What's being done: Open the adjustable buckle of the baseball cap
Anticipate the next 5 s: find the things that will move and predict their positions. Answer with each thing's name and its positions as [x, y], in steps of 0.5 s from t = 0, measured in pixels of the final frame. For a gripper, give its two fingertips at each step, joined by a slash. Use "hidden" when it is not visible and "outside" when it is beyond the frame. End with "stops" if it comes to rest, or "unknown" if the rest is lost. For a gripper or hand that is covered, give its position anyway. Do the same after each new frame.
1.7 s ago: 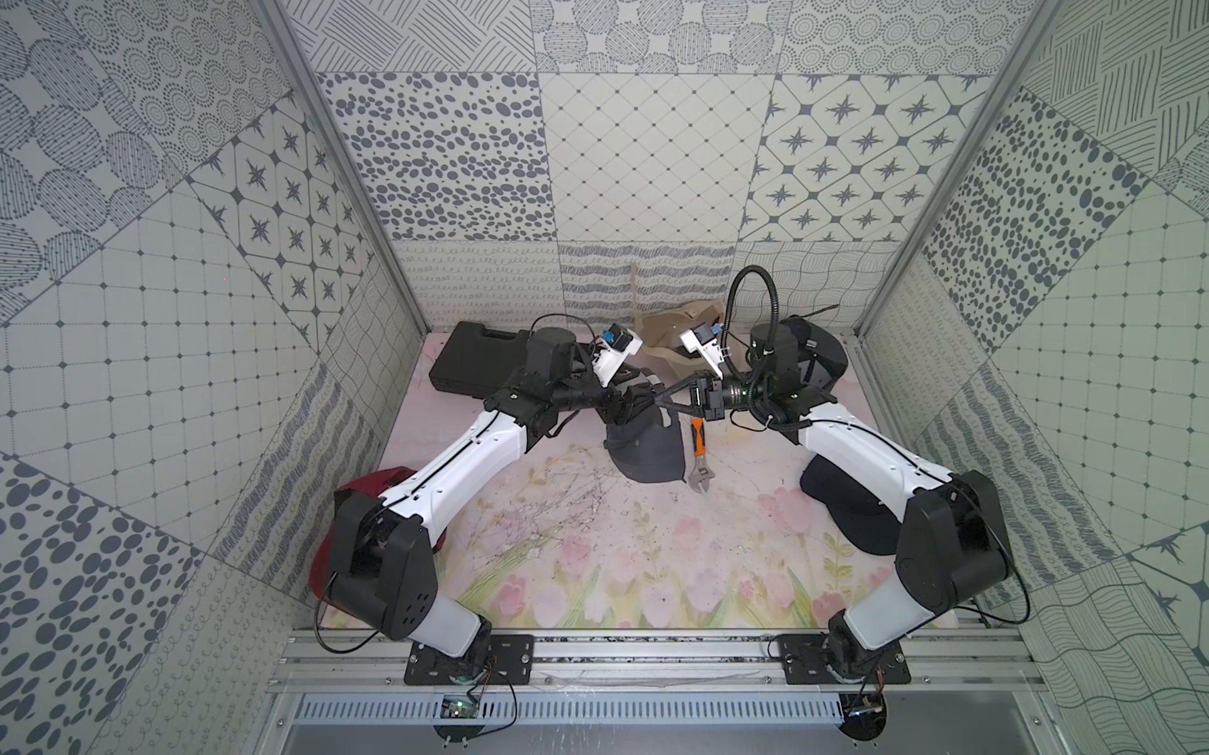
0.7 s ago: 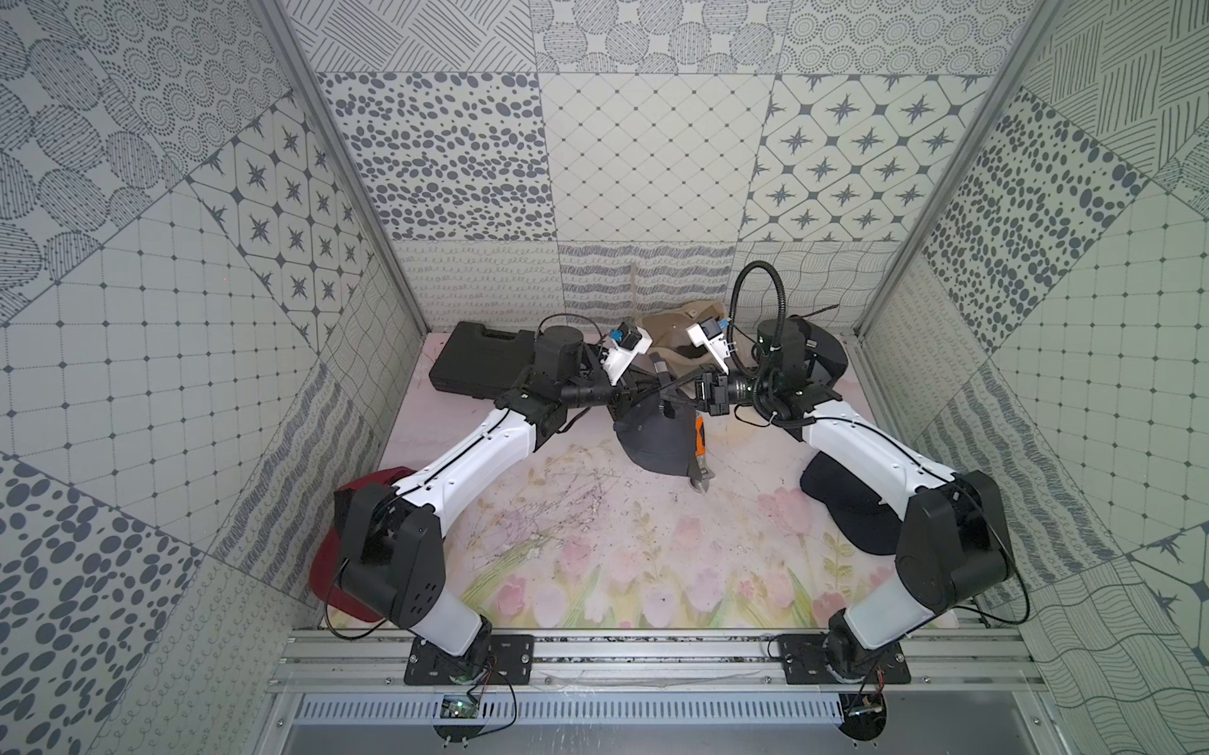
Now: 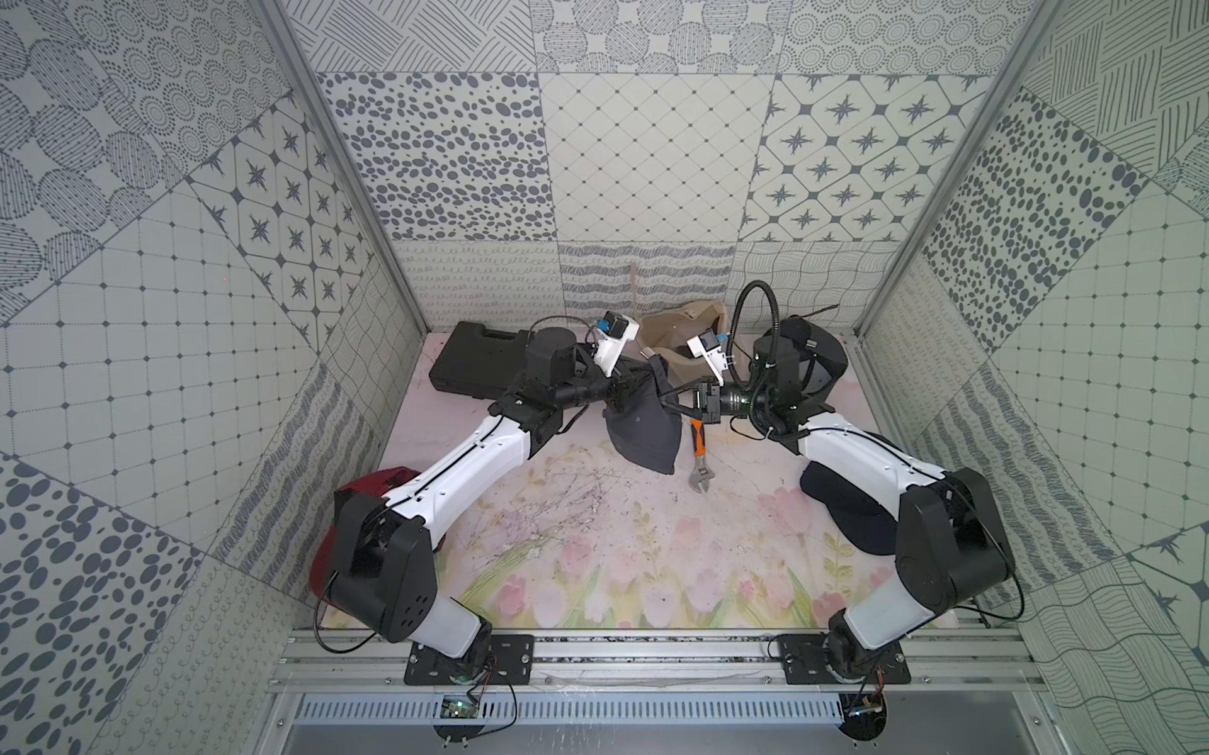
grey baseball cap: [644, 415] [634, 404] [619, 396] [595, 399] [605, 397] stops
robot's left gripper: [654, 367]/[655, 368] [649, 349]/[650, 350] [618, 356]/[619, 356] [590, 370]/[590, 370] [578, 363]/[585, 365] [573, 355]/[599, 362] [600, 372]/[625, 381] stops
robot's right gripper: [658, 401]/[658, 401] [677, 413]/[688, 406] [708, 385]/[733, 382] [734, 374]/[762, 382] [779, 364]/[807, 384] [820, 385]/[860, 412] [850, 432]/[893, 462] [859, 452]/[863, 454] [839, 441]/[888, 465] [821, 463]/[870, 481] [843, 467]/[846, 468]

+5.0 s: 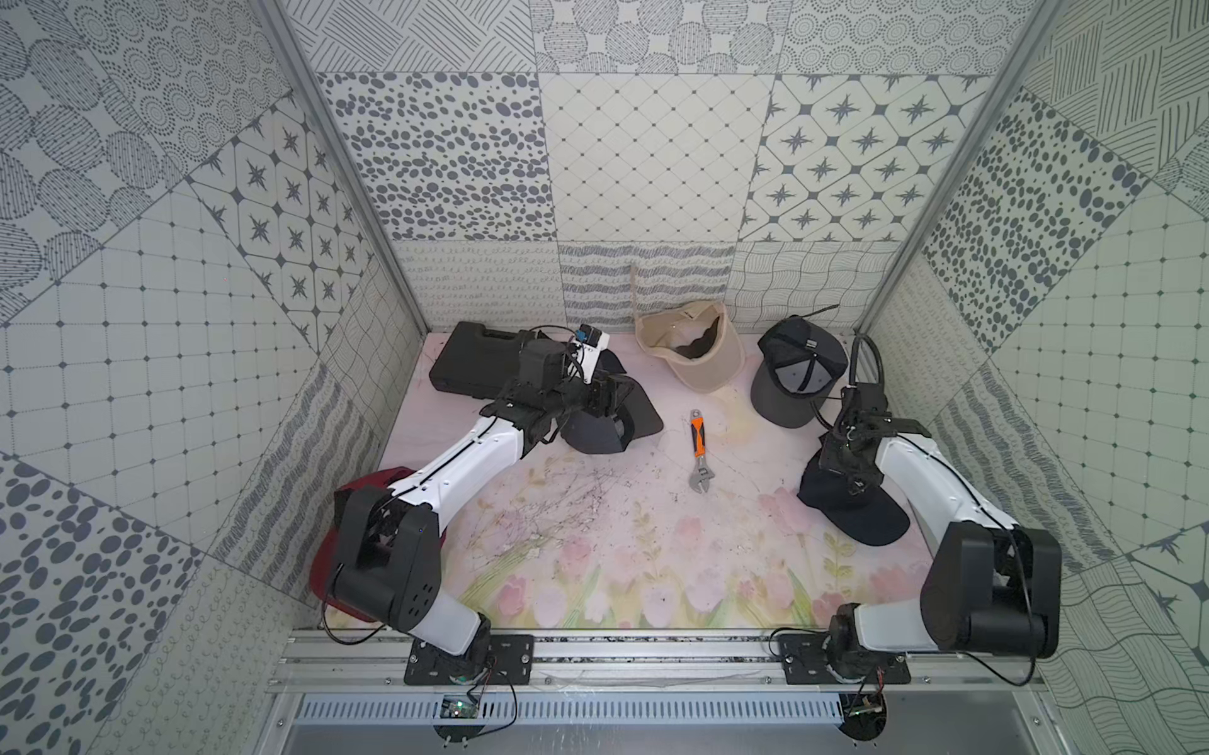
navy baseball cap with letter R: [852, 493] [782, 425] [740, 398] [716, 396] [701, 407] [690, 413] [682, 398] [683, 368] [686, 355] stops
robot's left gripper: [609, 375]/[632, 385] [611, 371]/[636, 385] [620, 370]/[642, 388] [635, 353]/[654, 377] [662, 350]/[676, 381] [669, 367]/[675, 385] [665, 367]/[666, 367] [657, 346]/[657, 346] [656, 337]/[656, 337] [657, 338]/[657, 338] [648, 339]/[671, 341]
robot's right gripper: [843, 467]/[846, 468] [786, 402]/[789, 402] [756, 396]/[757, 395] [732, 397]/[733, 396] [714, 403]/[714, 402] [704, 408]/[705, 407] [708, 392]/[735, 376] [723, 392]/[744, 398] [711, 392]/[722, 408] [705, 381]/[708, 387] [705, 363]/[705, 364]

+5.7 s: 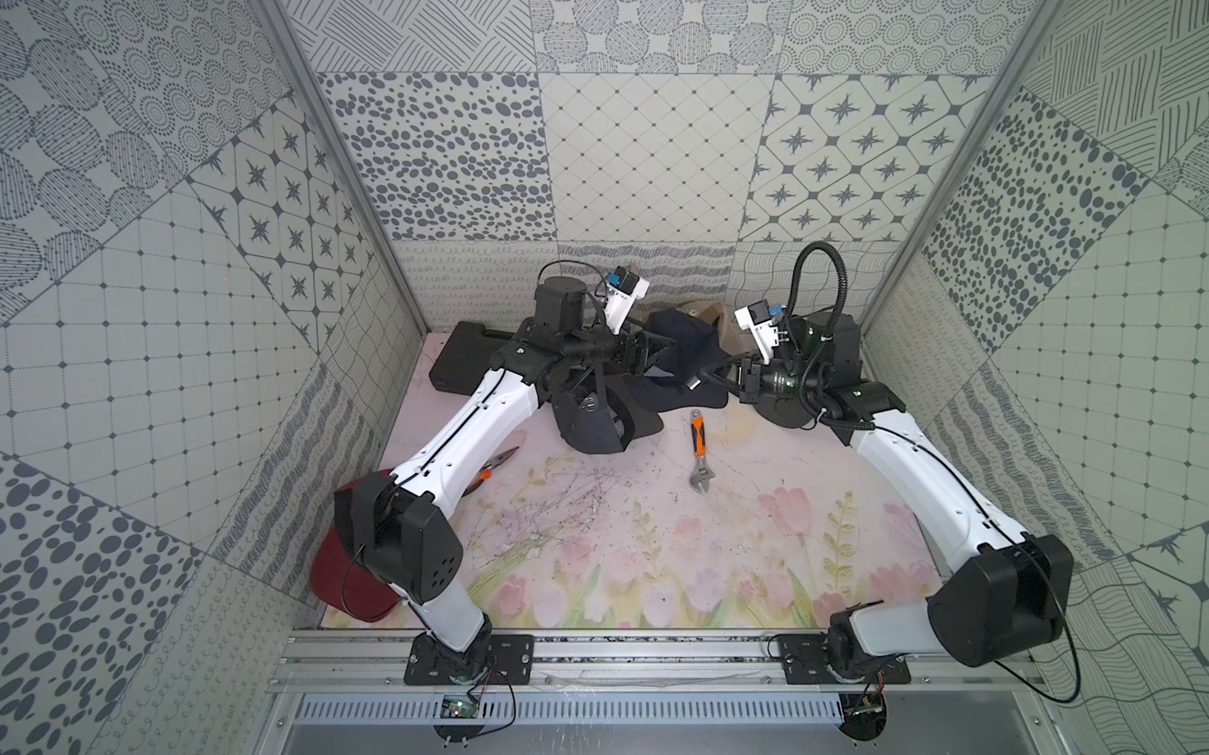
navy baseball cap with letter R: [676, 364] [687, 390] [690, 397] [689, 403] [688, 407] [676, 411] [671, 401] stops
robot's left gripper: [651, 328]/[673, 344] [645, 330]/[664, 351] [673, 352]/[684, 374] [692, 362]/[697, 375] [695, 371]/[695, 371] [696, 371]/[696, 371] [695, 356]/[695, 356] stops
robot's right gripper: [699, 371]/[700, 371] [697, 377]/[698, 376] [693, 370]/[693, 369] [692, 373]/[693, 372] [696, 374]/[696, 373] [699, 378]/[709, 369] [708, 390]/[714, 386] [704, 379]/[712, 382] [706, 351]/[716, 357] stops

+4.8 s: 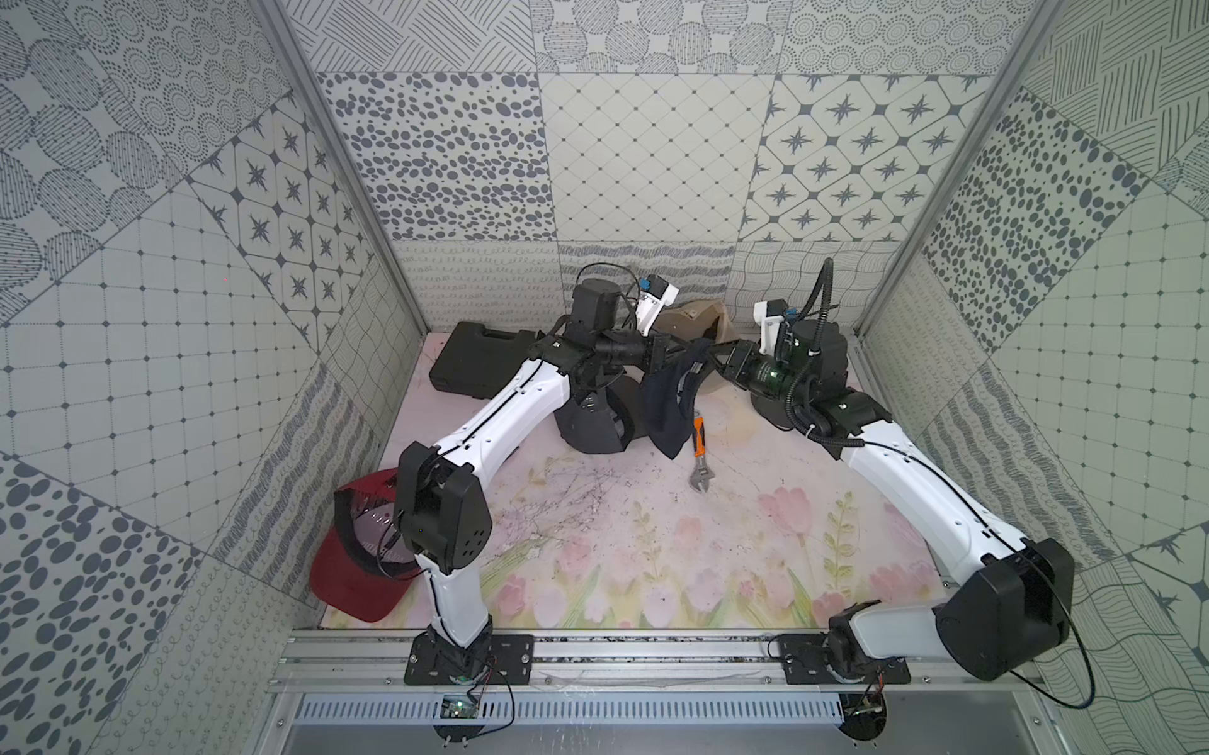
robot's right gripper: [702, 349]/[708, 354] [708, 352]/[709, 353] [723, 370]/[724, 371] [712, 365]/[729, 377] [699, 348]/[715, 362] [687, 344]/[705, 360] [694, 342]/[710, 357] [696, 345]/[711, 357] [698, 347]/[705, 353] [693, 348]/[698, 352] [693, 357]/[694, 358]

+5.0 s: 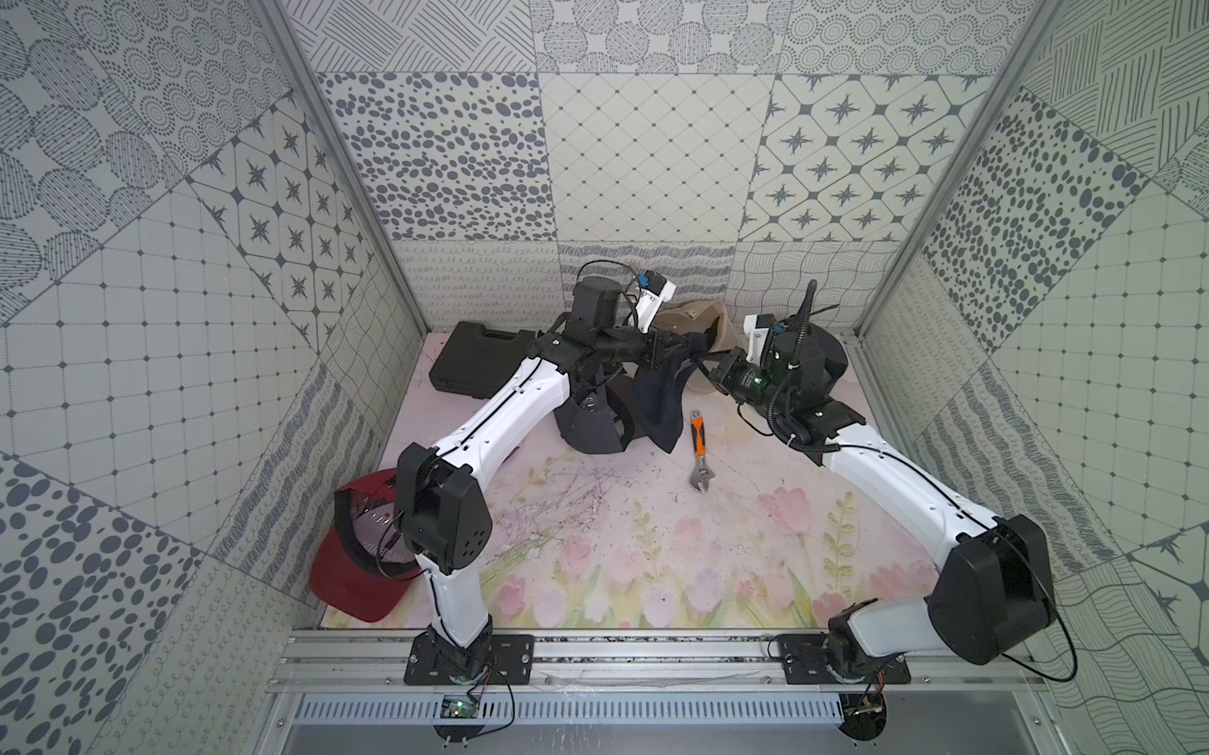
navy baseball cap with letter R: [663, 389] [676, 383] [678, 372] [693, 373] [697, 376] [697, 376] [698, 379] [697, 387] [691, 402] [699, 393] [693, 410]
robot's left gripper: [688, 342]/[689, 342] [690, 336]/[690, 336] [692, 323]/[692, 323] [705, 323]/[705, 323] [709, 325]/[709, 325] [712, 325]/[713, 325] [716, 328]/[717, 328] [720, 331]/[720, 331] [708, 329]/[720, 334] [689, 325]/[703, 334] [683, 340]/[692, 355]
robot's right gripper: [693, 357]/[694, 358] [692, 373]/[697, 378] [697, 391]/[714, 395] [699, 403]/[707, 397] [704, 397]/[710, 387] [713, 376]/[716, 369] [709, 364]/[711, 357] stops

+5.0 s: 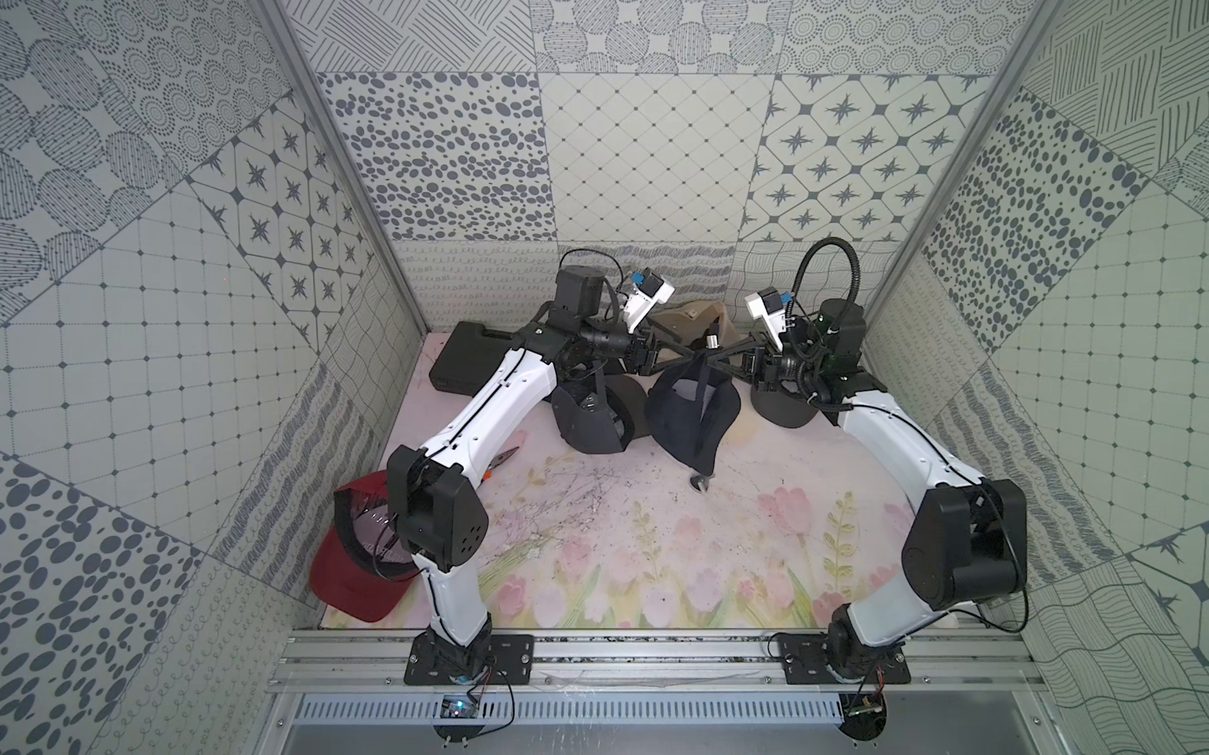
robot's left gripper: [683, 340]/[692, 355] [691, 353]/[698, 369] [693, 350]/[698, 362] [701, 355]/[703, 358] [699, 346]/[700, 346] [701, 339]/[701, 339] [705, 330]/[706, 330] [707, 339]/[707, 339] [706, 357]/[706, 358] stops
robot's right gripper: [708, 361]/[708, 360] [708, 362]/[707, 361] [704, 365]/[704, 364] [703, 366]/[702, 365] [703, 367]/[703, 366] [701, 374]/[702, 365] [730, 368]/[744, 352] [738, 379]/[760, 355] [726, 380]/[745, 354] [715, 371]/[726, 352] [720, 371]/[728, 356]

